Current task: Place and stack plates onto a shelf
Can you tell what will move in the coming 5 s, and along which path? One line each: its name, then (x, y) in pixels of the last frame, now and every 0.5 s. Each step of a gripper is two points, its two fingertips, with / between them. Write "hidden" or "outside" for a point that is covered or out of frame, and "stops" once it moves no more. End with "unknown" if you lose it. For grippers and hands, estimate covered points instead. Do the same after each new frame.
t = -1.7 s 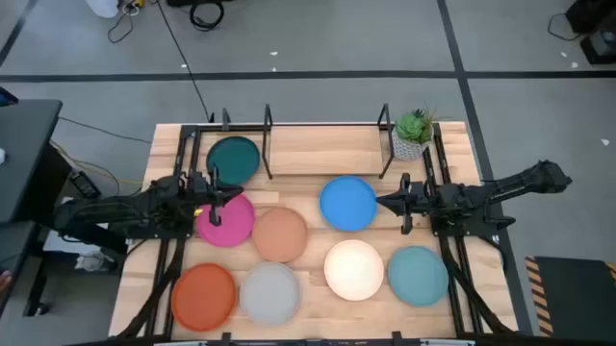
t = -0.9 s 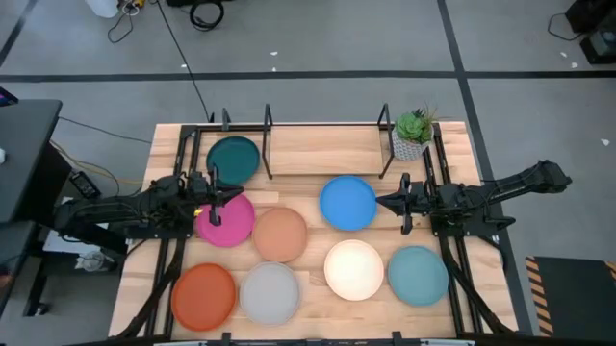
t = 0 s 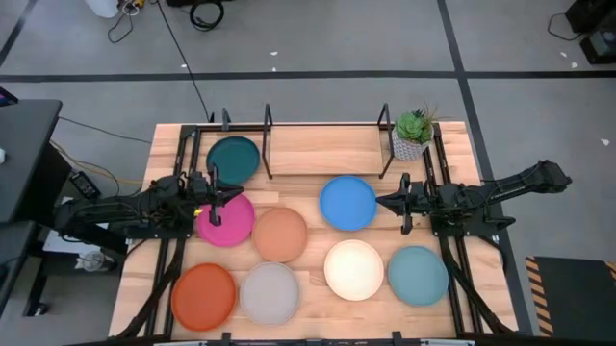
blue plate: (347, 203) (347, 203) (347, 203) (347, 203) (347, 203) (347, 203) (347, 203) (347, 203) (342, 205) (334, 192) (337, 169)
robot's right gripper: (375, 200)/(375, 200) (375, 200)/(375, 200) (375, 200)/(375, 200) (377, 194)/(377, 193) (364, 207)/(364, 207) (359, 225)/(359, 220) (362, 232)/(359, 220) (363, 230)/(361, 224) (361, 230)/(360, 229) (347, 223)/(346, 222) (346, 192)/(346, 192)

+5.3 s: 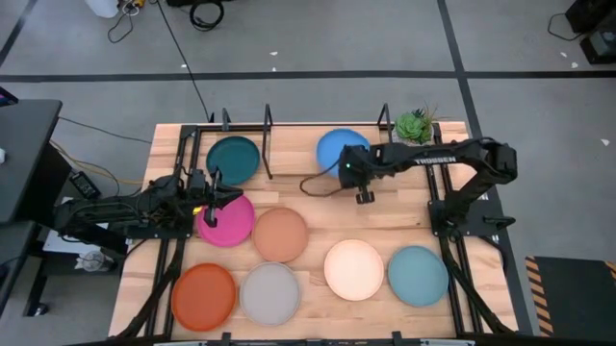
blue plate: (344, 154) (351, 141) stops
robot's left gripper: (244, 191)/(244, 193) (244, 191)/(244, 193) (244, 191)/(244, 193) (246, 192)/(245, 194) (258, 204)/(258, 206) (276, 202)/(276, 204) (290, 207)/(291, 209) (292, 217)/(293, 219) (303, 236)/(306, 245) stops
robot's right gripper: (350, 179)/(350, 178) (355, 169)/(355, 168) (355, 172)/(355, 170) (351, 174)/(350, 167) (345, 181)/(346, 173) (348, 183)/(349, 175) (347, 189)/(348, 181) (353, 197)/(353, 189) (355, 197)/(356, 189) (356, 191)/(357, 184) (356, 190)/(357, 182)

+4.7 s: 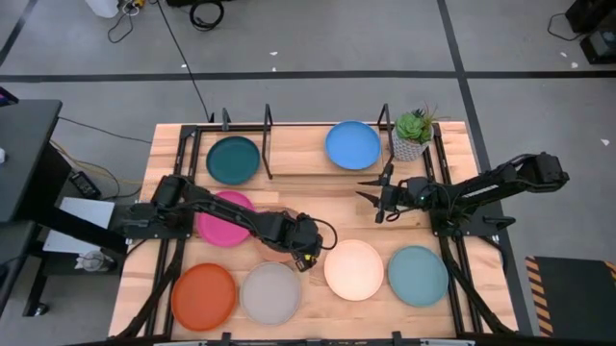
peach plate: (280, 235) (280, 235) (280, 234) (285, 234) (292, 208) (298, 176) (303, 150) stops
robot's left gripper: (300, 240)/(305, 248) (300, 241)/(305, 249) (300, 244)/(304, 251) (302, 255)/(302, 256) (321, 237)/(321, 238) (317, 199)/(317, 200) (306, 172)/(306, 173) (304, 172)/(305, 172) (302, 167)/(302, 167) (303, 170)/(303, 171) (307, 167)/(308, 173)

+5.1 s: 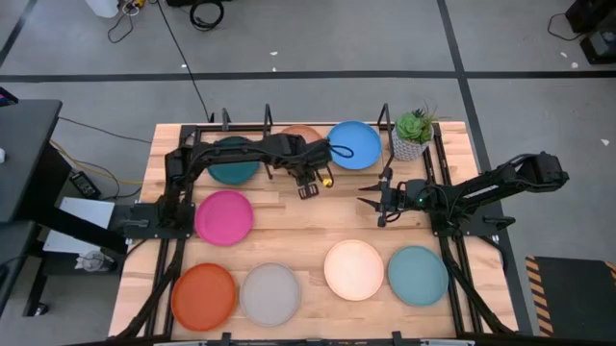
magenta plate: (223, 218) (223, 218) (223, 218) (223, 218) (223, 218) (223, 218) (270, 207) (313, 191) (342, 158) (353, 154) (353, 147)
robot's left gripper: (308, 173)/(310, 179) (282, 217)/(286, 223) (258, 230)/(262, 235) (248, 230)/(251, 233) (242, 228)/(248, 234) (242, 235)/(243, 236) (271, 242)/(271, 243) (306, 213)/(306, 214) (328, 177)/(327, 178) (332, 170)/(332, 171) (335, 156)/(333, 158)
robot's right gripper: (357, 198)/(358, 190) (356, 195)/(357, 187) (356, 193)/(357, 185) (356, 193)/(357, 185) (355, 195)/(357, 187) (355, 195)/(357, 187) (356, 195)/(357, 187) (357, 195)/(359, 187) (360, 206)/(361, 198) (364, 227)/(364, 219) (369, 236)/(369, 228)

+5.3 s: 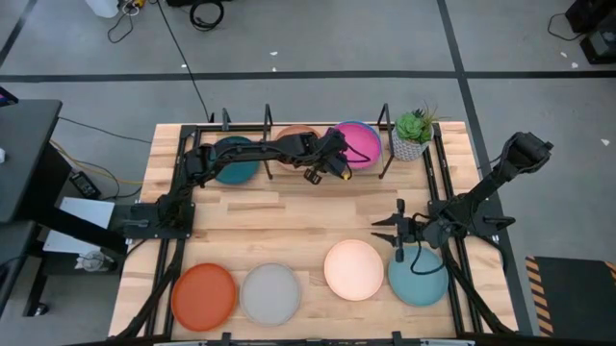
grey plate: (269, 294) (269, 294) (269, 294) (269, 294) (269, 294) (269, 294) (269, 294) (280, 269) (293, 238) (302, 211) (297, 205)
robot's left gripper: (335, 153)/(332, 160) (328, 166)/(327, 174) (297, 207)/(298, 216) (296, 252)/(297, 261) (293, 260)/(293, 269) (289, 262)/(289, 271) (284, 261)/(285, 270) (281, 262)/(281, 263) (288, 216)/(288, 216) (290, 182)/(290, 183) (279, 174)/(280, 175)
robot's right gripper: (370, 233)/(371, 225) (369, 219)/(371, 211) (363, 204)/(365, 197) (360, 190)/(362, 182) (357, 188)/(359, 180) (356, 191)/(357, 182) (356, 192)/(357, 184) (356, 193)/(357, 185) (357, 205)/(357, 197) (350, 212)/(349, 205) (324, 209)/(321, 199)

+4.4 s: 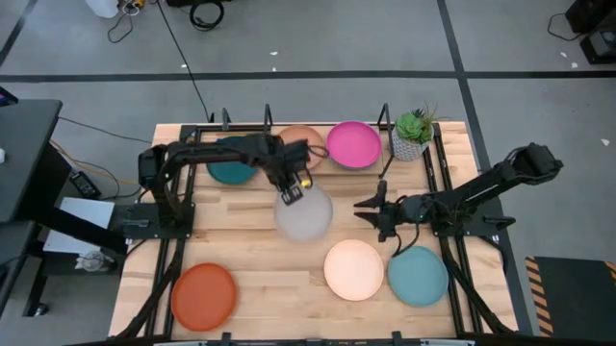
grey plate: (303, 212) (298, 206) (294, 200) (295, 200) (302, 194) (310, 189) (307, 178) (300, 158) (298, 151) (305, 146) (306, 145)
robot's left gripper: (290, 187)/(290, 188) (281, 173)/(281, 174) (280, 179)/(281, 179) (284, 178)/(284, 179) (296, 159)/(298, 165) (319, 138)/(321, 149) (297, 181)/(299, 191) (268, 197)/(272, 207) (259, 207)/(263, 216) stops
robot's right gripper: (353, 213)/(353, 205) (327, 209)/(326, 198) (314, 202)/(310, 197) (309, 197)/(308, 196) (316, 193)/(315, 192) (325, 192)/(324, 191) (322, 180)/(321, 178) (314, 159)/(313, 156) (312, 155)/(311, 153) (316, 149)/(314, 146) (309, 162)/(305, 156)

